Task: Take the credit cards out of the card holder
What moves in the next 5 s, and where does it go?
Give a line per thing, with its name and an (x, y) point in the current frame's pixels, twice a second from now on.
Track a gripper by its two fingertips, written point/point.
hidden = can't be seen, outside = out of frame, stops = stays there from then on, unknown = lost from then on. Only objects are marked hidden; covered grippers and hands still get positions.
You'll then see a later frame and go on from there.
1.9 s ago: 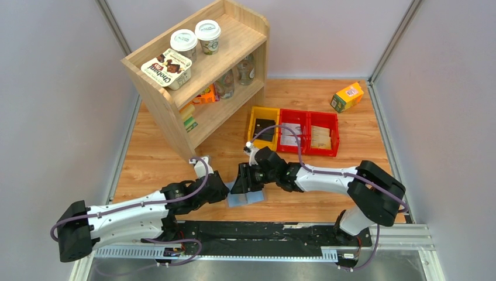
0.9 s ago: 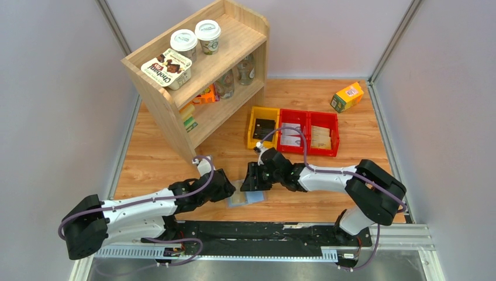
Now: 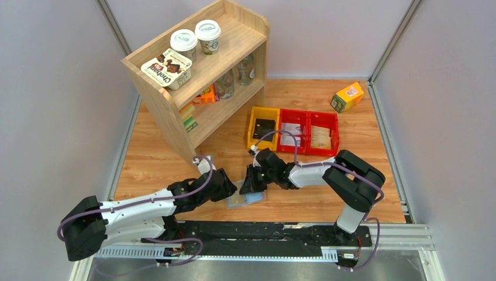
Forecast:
gold credit card: (235, 195) (238, 193) (242, 193) (242, 193) (242, 193) (243, 193) (244, 192) (250, 192) (255, 192) stops
robot's left gripper: (227, 191)/(236, 187) (226, 191)/(236, 187) (228, 192)/(238, 188) (234, 189)/(244, 186) (235, 188)/(245, 185) (233, 188)/(243, 186) (237, 189)/(247, 187) (246, 185)/(252, 184) (257, 186)/(263, 185) (250, 182)/(259, 180) (247, 190)/(256, 187)
robot's right gripper: (241, 192)/(241, 192) (244, 191)/(244, 191) (250, 188)/(252, 188) (253, 187)/(255, 187) (254, 188)/(255, 188) (254, 188)/(255, 188) (254, 188)/(256, 188) (254, 188)/(256, 188) (264, 175)/(269, 175) (264, 184)/(267, 184) (263, 187)/(264, 187)

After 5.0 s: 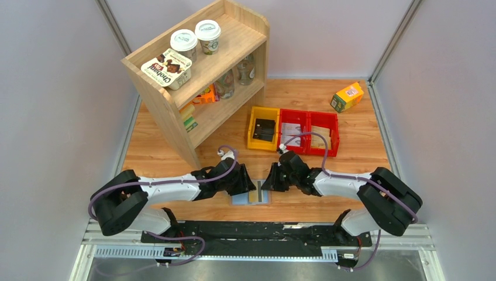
gold credit card: (255, 192) (254, 192) (255, 191) (256, 190) (252, 185) (247, 178) hidden hidden (263, 165) (284, 157) (308, 146)
robot's left gripper: (247, 190)/(256, 187) (247, 190)/(256, 188) (250, 190)/(255, 188) (254, 187)/(254, 186) (246, 187)/(246, 187) (245, 176)/(245, 176) (253, 172)/(253, 172) (263, 172)/(263, 172) (266, 174)/(266, 175) (242, 156)/(256, 168) (216, 168)/(232, 172)
robot's right gripper: (263, 187)/(264, 187) (261, 187)/(263, 187) (262, 187)/(263, 187) (262, 186)/(263, 186) (262, 186)/(263, 186) (259, 169)/(267, 171) (267, 159)/(276, 163) (263, 167)/(271, 171) (268, 169)/(268, 169) (288, 160)/(288, 160) (335, 142)/(335, 142)

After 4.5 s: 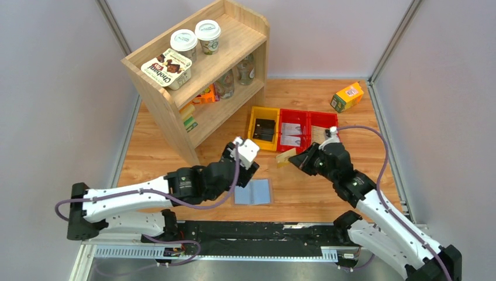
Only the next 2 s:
gold credit card: (286, 156) (310, 146) (320, 141) stops
robot's left gripper: (240, 156)/(254, 167) (216, 169)/(232, 173) (211, 172)/(226, 174) (210, 160)/(224, 164) (198, 145)/(213, 151)
robot's right gripper: (290, 159)/(290, 159) (336, 141)/(336, 141) (318, 137)/(319, 138) (331, 128)/(345, 139) (366, 132)/(390, 143)

